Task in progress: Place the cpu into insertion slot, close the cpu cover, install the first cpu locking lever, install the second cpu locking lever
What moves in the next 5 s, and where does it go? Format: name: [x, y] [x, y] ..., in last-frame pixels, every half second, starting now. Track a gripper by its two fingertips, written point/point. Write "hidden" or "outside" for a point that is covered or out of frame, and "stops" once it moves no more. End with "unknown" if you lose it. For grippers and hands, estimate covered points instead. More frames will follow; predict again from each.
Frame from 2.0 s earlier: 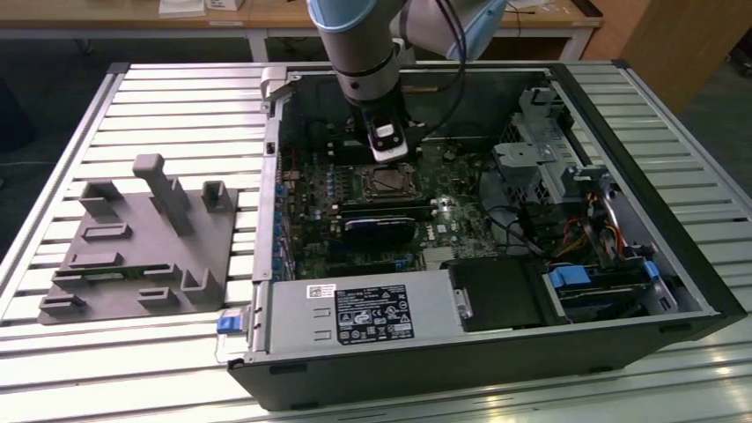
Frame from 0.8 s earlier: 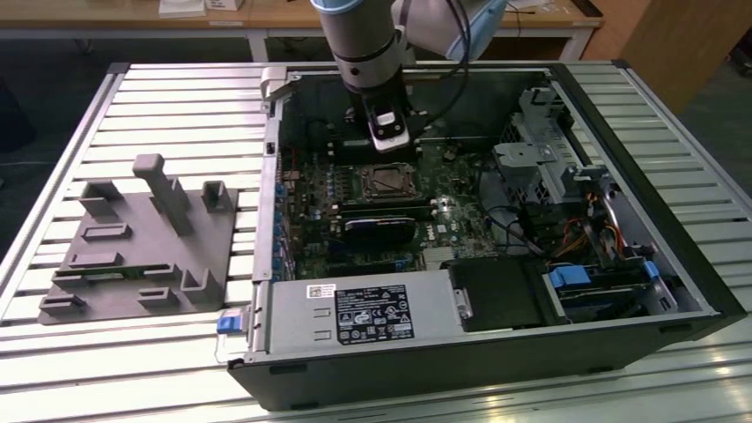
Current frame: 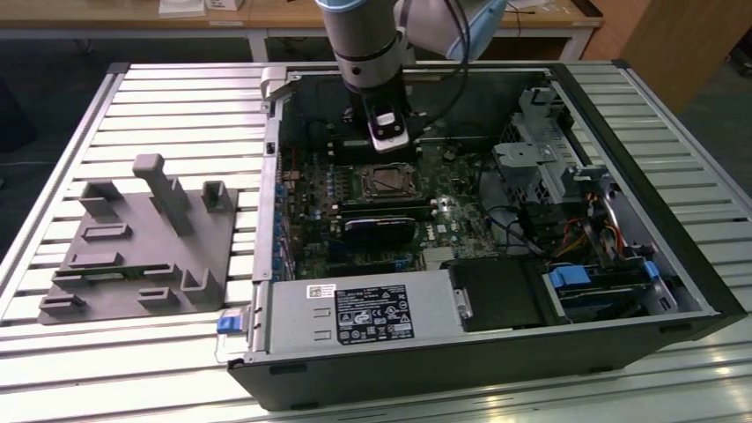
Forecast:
gripper: [393, 159]/[393, 159] [390, 163]/[390, 163] [390, 167]/[390, 167] [391, 171]/[390, 171] [391, 176]/[390, 176] [391, 180]/[390, 180] [391, 182]/[390, 182] [391, 182]/[390, 182] [391, 177]/[391, 177] [392, 171]/[392, 171] [392, 171]/[392, 170]

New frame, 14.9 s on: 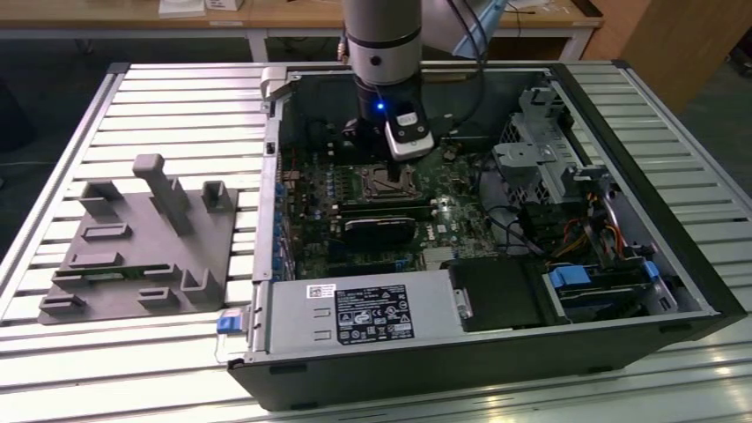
gripper: [396, 183]/[396, 183] [396, 188]/[396, 188] [393, 189]/[393, 189] [389, 190]/[389, 190] [386, 192]/[386, 192] [384, 194]/[383, 194] [383, 196]/[382, 196] [381, 196]/[380, 196] stops

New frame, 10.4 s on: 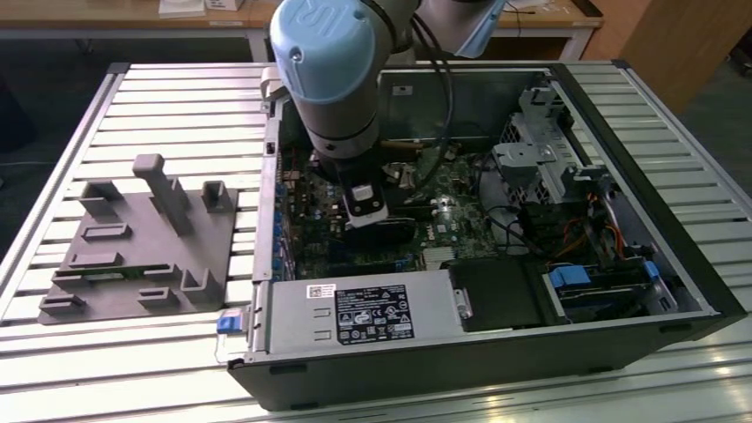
gripper: [363, 198]/[362, 198] [364, 198]/[364, 198] [371, 202]/[371, 202] [381, 203]/[380, 203] [384, 202]/[383, 202] [385, 198]/[384, 198] [385, 192]/[385, 192] [386, 188]/[385, 188] [387, 185]/[387, 185] stops

